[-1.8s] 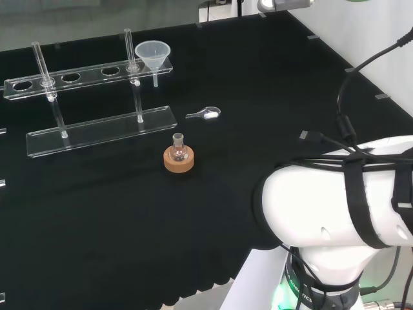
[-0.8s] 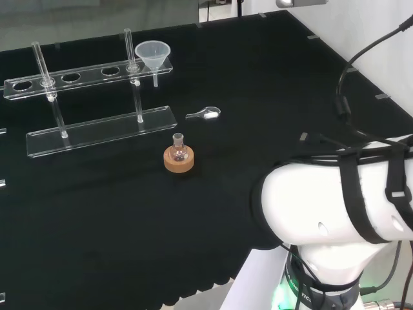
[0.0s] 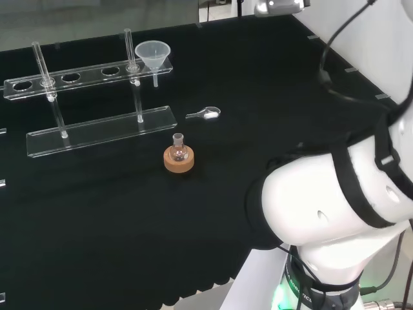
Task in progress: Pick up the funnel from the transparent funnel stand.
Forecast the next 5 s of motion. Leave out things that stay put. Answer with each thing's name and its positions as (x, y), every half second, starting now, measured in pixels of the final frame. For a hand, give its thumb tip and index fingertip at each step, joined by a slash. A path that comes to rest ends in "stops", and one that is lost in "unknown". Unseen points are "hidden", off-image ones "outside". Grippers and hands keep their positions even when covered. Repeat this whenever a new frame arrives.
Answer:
robot hand: outside (188, 9)/(210, 2) (156, 27)/(180, 10) (149, 44)/(169, 21) (142, 60)/(157, 33) (142, 65)/(155, 39) (144, 68)/(156, 42) (145, 69)/(156, 45) (145, 69)/(156, 47) (145, 70)/(155, 48) (142, 70)/(153, 48)

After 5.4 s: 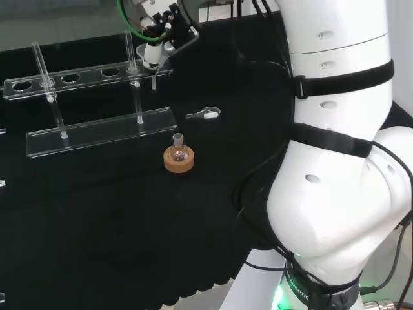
translucent plastic funnel: (154, 61) (157, 61) (154, 61) (154, 61) (154, 61) (154, 61) (154, 61) (154, 61) (154, 61) (150, 48) (147, 36)
robot hand: (149, 71)/(157, 51) (150, 59)/(162, 42) (153, 29)/(163, 15) (137, 44)/(157, 19) (141, 64)/(158, 37) (143, 70)/(158, 46) (145, 70)/(158, 48) (146, 70)/(158, 51) (149, 71)/(157, 53) (146, 61)/(154, 42) (143, 51)/(151, 30)

